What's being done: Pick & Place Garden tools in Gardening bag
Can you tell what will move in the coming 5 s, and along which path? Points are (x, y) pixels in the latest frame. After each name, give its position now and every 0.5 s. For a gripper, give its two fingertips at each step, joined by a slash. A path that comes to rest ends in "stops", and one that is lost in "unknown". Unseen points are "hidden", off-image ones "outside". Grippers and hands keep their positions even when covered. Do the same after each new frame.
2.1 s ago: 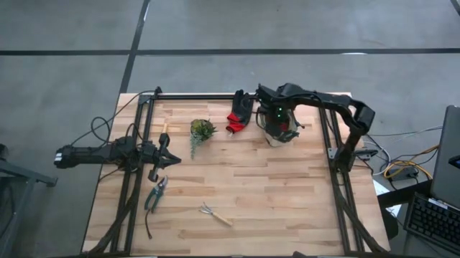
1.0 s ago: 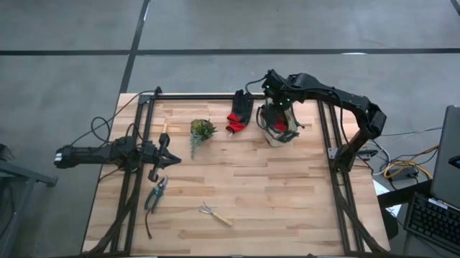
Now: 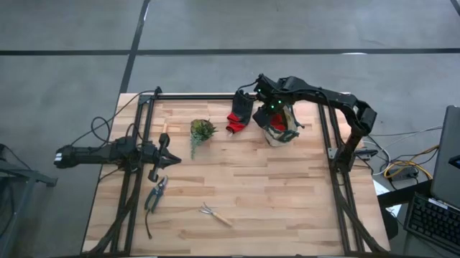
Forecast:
beige and green gardening bag: (279, 126) (279, 128) (279, 130) (276, 136) (272, 140) (271, 142) stops
red and black glove: (277, 122) (278, 127) (280, 131) hidden hidden hidden hidden (271, 146) stops
robot's right gripper: (263, 118)/(267, 114) (267, 120)/(267, 120) (272, 134)/(272, 134) (271, 153)/(271, 153) (272, 151)/(272, 151) (271, 150)/(271, 150) (269, 155)/(268, 147) (248, 149)/(247, 138) (230, 139)/(230, 129) (227, 129)/(229, 120) (230, 129)/(231, 120)

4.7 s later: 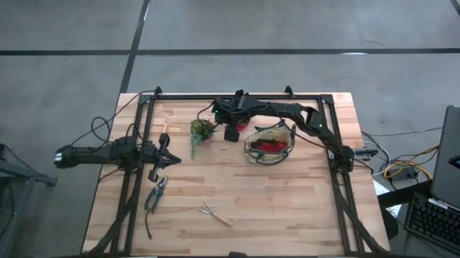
red and black glove: (240, 112) (240, 112) (240, 112) (235, 113) (257, 112) (289, 113) (271, 134) (270, 138) (269, 142) stops
robot's right gripper: (229, 129)/(230, 121) (231, 128)/(232, 121) (232, 124)/(232, 124) (236, 115)/(236, 115) (265, 99)/(265, 99) (288, 101)/(288, 101) (275, 116)/(275, 116) (272, 126)/(272, 126) (273, 139)/(273, 139) (269, 150)/(269, 150) (267, 144)/(267, 144)

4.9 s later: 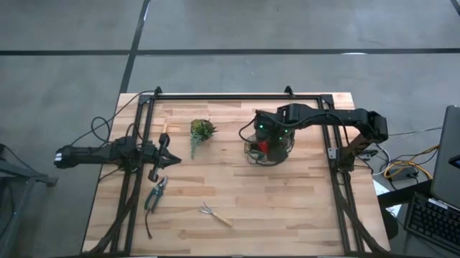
robot's right gripper: (268, 147)/(268, 147) (272, 142)/(273, 138) (275, 135)/(275, 130) (267, 136)/(267, 136) (266, 147)/(266, 147) (270, 141)/(270, 140) (276, 133)/(276, 131) (287, 138)/(287, 137) (295, 143)/(295, 143) (293, 147)/(293, 147) (294, 149)/(294, 148)

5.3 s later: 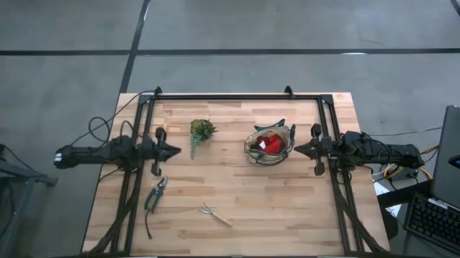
wooden-handled hand rake: (216, 215) (216, 215) (216, 215) (216, 215) (216, 215) (216, 215) (216, 215) (216, 215) (216, 215) (214, 216) (215, 201)
robot's left gripper: (181, 151)/(181, 152) (171, 129)/(171, 129) (186, 145)/(186, 148) (194, 167)/(194, 175) (197, 186)/(201, 193) (202, 196)/(207, 204) (200, 204)/(205, 212) (202, 205)/(204, 208) (201, 206)/(203, 210) (205, 205)/(205, 205) (209, 189)/(209, 190)

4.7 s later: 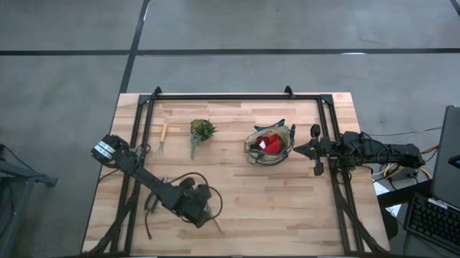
wooden-handled hand rake: (213, 216) (217, 191) (221, 166) (226, 146) (232, 144) (238, 143) (244, 142) (248, 147) (252, 152) stops
robot's left gripper: (206, 201)/(206, 202) (211, 179)/(211, 179) (217, 151)/(217, 151) (223, 138)/(223, 138) (233, 131)/(233, 131) (236, 129)/(236, 129) (240, 132)/(240, 132) (244, 141)/(244, 141) (245, 145)/(245, 146) stops

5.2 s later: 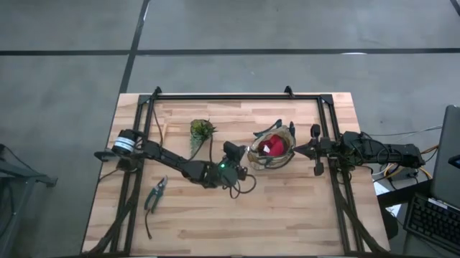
wooden-handled hand fork: (162, 139) (162, 139) (162, 139) (162, 139) (162, 139) (162, 139) (162, 139) (162, 139) (163, 140) (164, 149) (165, 155)
robot's left gripper: (245, 146)/(245, 149) (229, 134)/(232, 141) (217, 131)/(222, 139) (197, 124)/(206, 132) (177, 137)/(183, 145) (166, 147)/(169, 155) (165, 149)/(165, 156) (164, 151)/(164, 158) (164, 152)/(164, 155) (172, 161)/(172, 161) (177, 162)/(177, 162)

